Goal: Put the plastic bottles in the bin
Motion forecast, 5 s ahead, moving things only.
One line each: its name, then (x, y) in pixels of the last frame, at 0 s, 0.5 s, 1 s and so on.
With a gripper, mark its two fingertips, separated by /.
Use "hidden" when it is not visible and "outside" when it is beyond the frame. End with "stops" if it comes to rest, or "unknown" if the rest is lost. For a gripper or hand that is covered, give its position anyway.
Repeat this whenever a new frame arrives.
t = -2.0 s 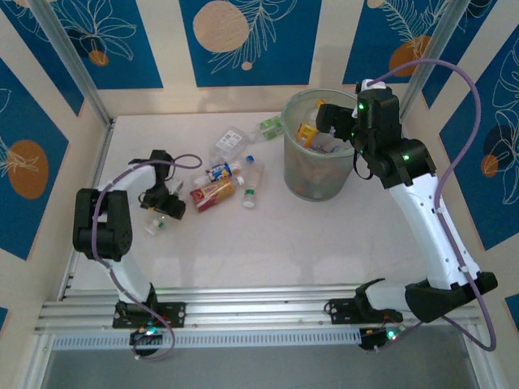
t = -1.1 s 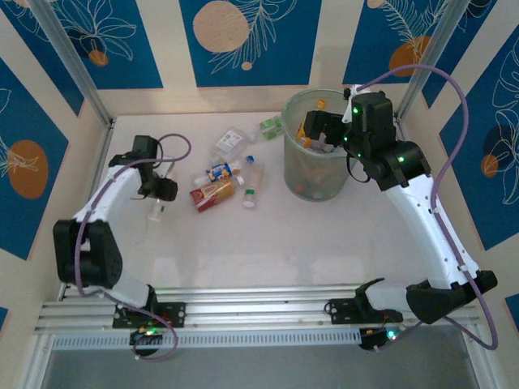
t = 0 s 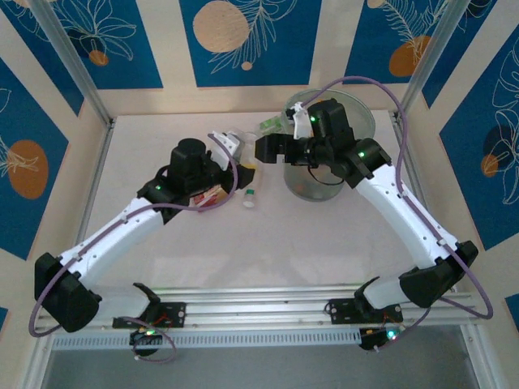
clear bottle with green band: (244, 160) (254, 158) (255, 158) (256, 157) (261, 152) (264, 149) (271, 142) (296, 113) (329, 104) (330, 117) (330, 131)
robot's left gripper: (243, 157)/(255, 167) (252, 157)/(263, 167) (258, 158)/(267, 168) (257, 157)/(271, 175) (265, 151)/(275, 163) (268, 150)/(277, 161) (266, 147)/(280, 166) (237, 131)/(260, 156) (211, 138)/(241, 152) (205, 141)/(237, 153) (204, 141)/(236, 153)
robot's right gripper: (256, 149)/(281, 149) (250, 151)/(270, 149) (248, 152)/(266, 149) (254, 149)/(267, 147) (261, 141)/(274, 140) (259, 139)/(278, 138) (261, 140)/(276, 138) (294, 88)/(314, 85) (322, 89)/(341, 89) (321, 117)/(339, 116) (321, 134)/(338, 131)

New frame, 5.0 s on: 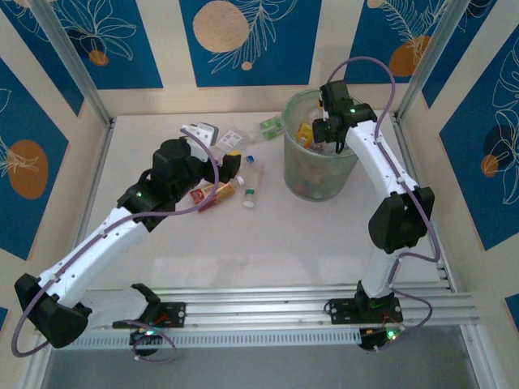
red and gold label bottle: (215, 193) (215, 193) (215, 193) (215, 193) (215, 193) (215, 193) (216, 194) (217, 195) (217, 198) (218, 200) (226, 179)
robot's left gripper: (204, 141)/(236, 153) (203, 143)/(234, 155) (200, 147)/(232, 158) (192, 164)/(221, 175) (197, 179)/(221, 192) (198, 185)/(220, 197) (203, 189)/(222, 199) (199, 191)/(222, 204) (200, 199)/(219, 210) (204, 205)/(219, 213) (214, 189)/(228, 197)
robot's right gripper: (321, 133)/(338, 131) (317, 144)/(335, 140) (313, 122)/(338, 119) (321, 114)/(355, 115) (317, 127)/(351, 130) (315, 127)/(349, 130) (314, 128)/(348, 131) (312, 128)/(346, 130) (311, 130)/(345, 132) (310, 130)/(343, 133) (293, 143)/(322, 148)

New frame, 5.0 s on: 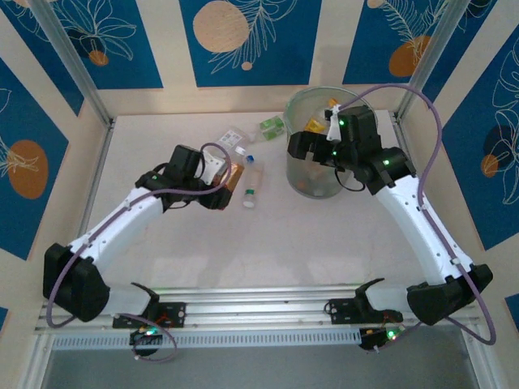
red and gold label bottle: (226, 179) (244, 168) (252, 164) (255, 162) (277, 134) (312, 106) (334, 116) (336, 127) (330, 131) (321, 131) (313, 129)
robot's left gripper: (214, 189)/(228, 197) (237, 178)/(248, 186) (247, 175)/(257, 185) (247, 171)/(259, 183) (245, 162)/(262, 181) (229, 154)/(251, 172) (221, 158)/(246, 173) stops
robot's right gripper: (293, 143)/(321, 148) (256, 152)/(280, 155) (244, 154)/(266, 157) (246, 152)/(259, 153) (261, 125)/(277, 123) (313, 80)/(333, 81) (330, 104)/(347, 108) (327, 122)/(343, 127) (322, 127)/(339, 128) (308, 127)/(330, 127) (302, 121)/(325, 122)

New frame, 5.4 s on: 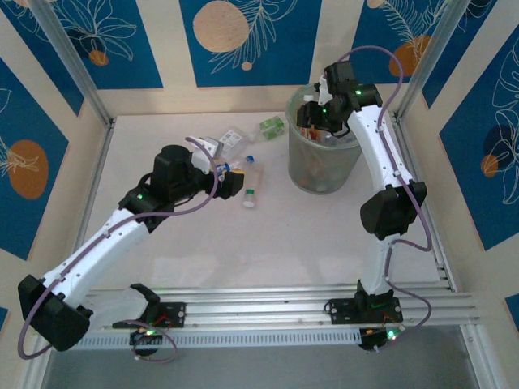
robot's left gripper: (217, 160)/(243, 174) (199, 158)/(227, 169) (196, 163)/(220, 175) (193, 167)/(214, 180) (193, 168)/(213, 180) (191, 170)/(211, 184) (196, 170)/(214, 185) (203, 171)/(218, 184) (205, 173)/(220, 186) (207, 177)/(221, 190) (209, 177)/(219, 187)
robot's right gripper: (302, 122)/(318, 125) (305, 116)/(326, 119) (319, 115)/(334, 118) (311, 131)/(320, 132) (303, 141)/(311, 142) (299, 144)/(308, 145) (309, 132)/(330, 134) (316, 122)/(349, 126) stops

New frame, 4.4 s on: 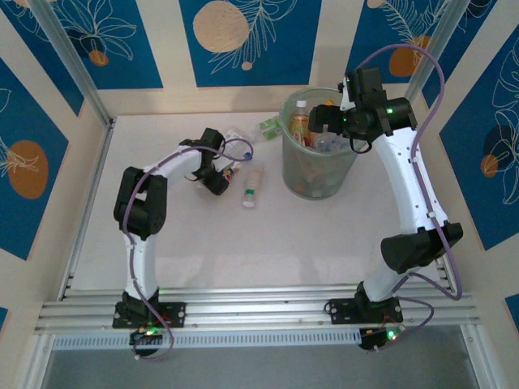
Pepsi bottle with blue cap: (225, 175) (225, 176) (235, 157) (249, 143) (272, 145) (277, 142) (293, 125) (326, 103) (338, 116) (338, 130) (337, 134)
robot's left gripper: (206, 177)/(220, 190) (210, 180)/(219, 189) (205, 163)/(216, 171) (242, 156)/(252, 164) (266, 157)/(275, 166) (268, 154)/(277, 164) (255, 136)/(275, 158) (224, 133)/(252, 149) (215, 138)/(245, 151) (215, 144)/(245, 157) (215, 145)/(245, 157)
robot's right gripper: (316, 123)/(348, 127) (317, 124)/(349, 128) (315, 125)/(346, 131) (291, 118)/(313, 123) (267, 125)/(289, 128) (266, 122)/(281, 122) (281, 106)/(298, 105) (326, 70)/(348, 69) (333, 97)/(352, 97) (330, 118)/(347, 119) (329, 122)/(355, 123)

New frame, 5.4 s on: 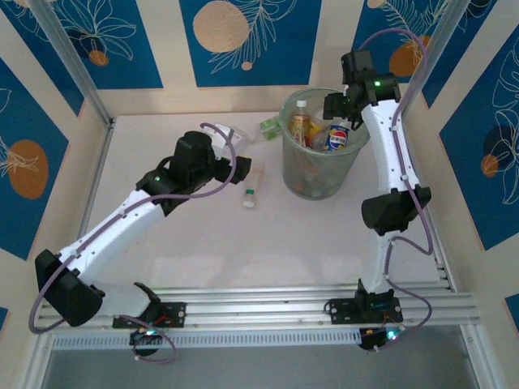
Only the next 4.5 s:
clear bottle with green band: (253, 184) (253, 184) (253, 184) (253, 184) (253, 184) (252, 184) (249, 173) (248, 158) (258, 152) (263, 153)
robot's left gripper: (216, 148)/(246, 159) (223, 165)/(252, 173) (231, 184)/(257, 190) (239, 183)/(264, 190) (237, 191)/(261, 198) (245, 196)/(256, 200) (239, 188)/(249, 192) (243, 170)/(253, 174) (259, 164)/(267, 170) (266, 167)/(274, 174)
robot's right gripper: (332, 113)/(361, 114) (328, 108)/(364, 109) (316, 118)/(352, 117) (308, 120)/(344, 118) (306, 121)/(341, 118) (304, 119)/(340, 116) (305, 128)/(340, 126) (292, 138)/(322, 141) (264, 142)/(290, 145) (256, 141)/(276, 144)

